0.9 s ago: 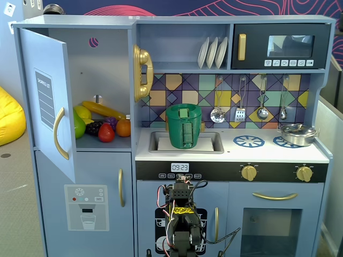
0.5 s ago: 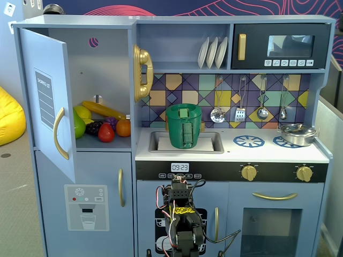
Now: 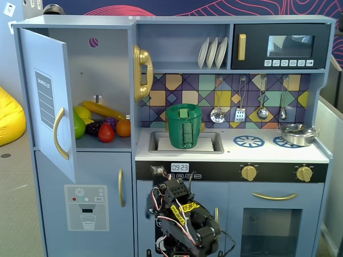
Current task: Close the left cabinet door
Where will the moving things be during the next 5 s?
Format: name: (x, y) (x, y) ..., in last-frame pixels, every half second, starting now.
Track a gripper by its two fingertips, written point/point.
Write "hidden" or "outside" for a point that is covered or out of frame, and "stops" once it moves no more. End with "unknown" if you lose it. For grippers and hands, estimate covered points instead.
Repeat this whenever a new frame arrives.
blue cabinet door with shopping list: (49, 100) (49, 100) (49, 100) (49, 100) (50, 100) (64, 95) (75, 90) (78, 88) stops
gripper: (159, 222)/(159, 222) (118, 183)/(118, 183) (88, 161)/(88, 161) (63, 155)/(63, 155) (55, 154)/(55, 154) (72, 144)/(72, 144) (102, 130)/(102, 130) (118, 124)/(118, 124) (131, 146)/(131, 146) (166, 179)/(166, 179) (187, 222)/(187, 222)

